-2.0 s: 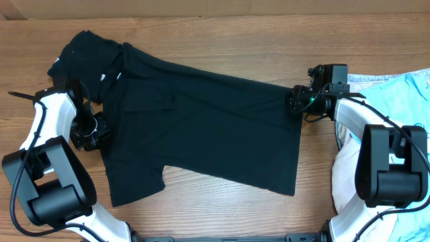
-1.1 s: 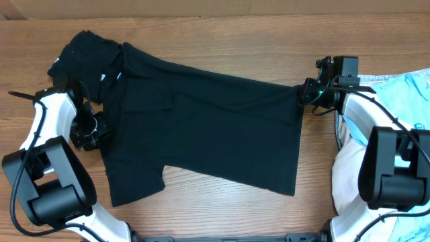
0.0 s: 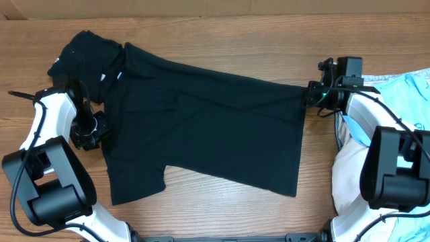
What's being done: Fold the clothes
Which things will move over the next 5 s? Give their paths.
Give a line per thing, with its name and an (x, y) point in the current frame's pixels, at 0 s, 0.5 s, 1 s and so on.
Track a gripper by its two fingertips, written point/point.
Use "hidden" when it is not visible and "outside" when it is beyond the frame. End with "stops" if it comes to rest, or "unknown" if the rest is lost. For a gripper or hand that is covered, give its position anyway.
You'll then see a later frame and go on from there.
robot's left gripper: (100, 147)/(110, 140) (99, 146)/(110, 140) (99, 146)/(110, 139) (103, 136)/(112, 131) (117, 59)/(124, 59) (151, 76)/(156, 76) (150, 80)/(160, 80) (149, 82)/(160, 82) stops
robot's right gripper: (304, 96)/(305, 96) (311, 88)/(312, 88) (306, 98)/(322, 103) (296, 112)/(306, 115) (293, 119)/(302, 123) (293, 117)/(301, 122) (294, 119)/(303, 125) (299, 116)/(299, 116) (305, 123)/(305, 123) (306, 118)/(318, 124) (308, 94)/(320, 100)

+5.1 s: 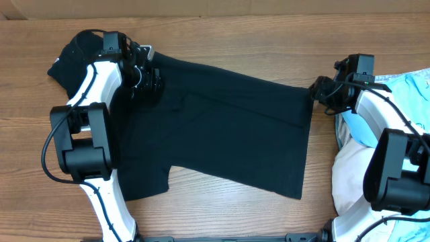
robot's left gripper: (146, 82)/(163, 83) (146, 83)/(163, 84) (145, 83)/(164, 84) (129, 65)/(153, 64) (109, 120)/(131, 113) (105, 149)/(123, 138) (101, 152)/(123, 139) (111, 175)/(135, 159) (106, 177)/(133, 161) stops
robot's right gripper: (308, 93)/(321, 99) (310, 104)/(311, 104) (316, 102)/(326, 108) (323, 91)/(336, 98) (310, 133)/(324, 145) (294, 182)/(304, 195) (295, 193)/(305, 206) (299, 200)/(306, 209) (300, 201)/(303, 206) (303, 198)/(304, 200) (307, 189)/(307, 189)

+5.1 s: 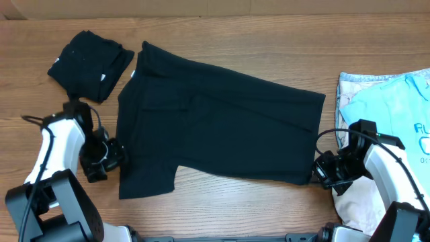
black T-shirt: (210, 124) (210, 124) (210, 124) (210, 124) (211, 122) (216, 114) (218, 109) (219, 107) (219, 104) stops
robot's left gripper: (107, 178)/(130, 165) (117, 178)/(130, 170) (111, 167)/(127, 157) (119, 183)/(134, 172) (129, 178)/(130, 178) (110, 115)/(110, 115) (121, 106)/(121, 106) (125, 90)/(125, 90) (141, 83)/(141, 83) (147, 70)/(148, 70) (147, 76)/(149, 76)
robot's right gripper: (308, 184)/(308, 185) (307, 184)/(307, 184) (307, 184)/(307, 184) (307, 185)/(307, 185) (307, 184)/(307, 185) (307, 184)/(307, 184) (307, 180)/(307, 180) (308, 172)/(308, 172) (315, 162)/(315, 162) (318, 162)/(318, 162) (318, 152)/(318, 152)

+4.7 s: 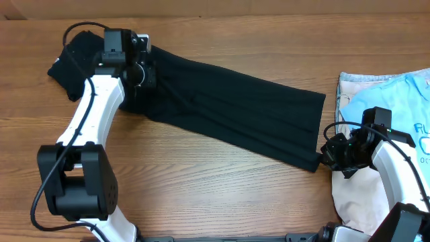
black T-shirt: (219, 103) (219, 101) (218, 100) (218, 100) (218, 100) (212, 100) (200, 100) (199, 100) (220, 106) (231, 108) (218, 107)
robot's left gripper: (151, 74)/(151, 74) (144, 76)/(145, 76) (138, 74)/(139, 74) (128, 82)/(156, 78) (158, 85)/(163, 85) (175, 103)/(175, 103) (158, 104)/(161, 104) (150, 72)/(155, 72) (147, 65)/(152, 65) stops
robot's right gripper: (318, 161)/(318, 161) (318, 149)/(318, 149) (320, 141)/(320, 141) (318, 126)/(327, 139) (324, 144)/(326, 146) (322, 144)/(328, 151) (301, 131)/(314, 141) (280, 125)/(292, 132) (304, 144)/(305, 145) (317, 110)/(318, 111) (262, 111)/(262, 111)

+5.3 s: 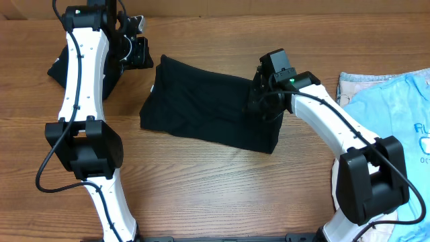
robot's right gripper: (248, 108)/(250, 108) (232, 115)/(243, 116) (281, 107)/(281, 107) (226, 146)/(227, 146) (246, 103)/(254, 103) (230, 109)/(246, 109) (234, 101)/(239, 102) (237, 86)/(237, 86) (231, 100)/(248, 104) (223, 125)/(228, 124) (224, 139)/(233, 137)

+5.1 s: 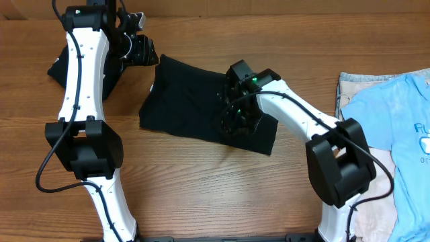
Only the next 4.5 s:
robot's left gripper: (141, 62)/(158, 60) (141, 61)/(158, 60) (141, 61)/(159, 60) (144, 60)/(163, 59) (144, 60)/(163, 59) (144, 60)/(163, 59) (144, 60)/(163, 59) (143, 59)/(164, 58) (135, 61)/(165, 61) (143, 88)/(170, 90)
robot's right gripper: (224, 137)/(233, 134) (216, 127)/(235, 120) (226, 140)/(226, 140) (210, 126)/(223, 120) (218, 126)/(219, 125) (219, 139)/(233, 133) (224, 133)/(227, 130) (223, 141)/(234, 135) (225, 110)/(232, 109) (255, 117)/(255, 117)

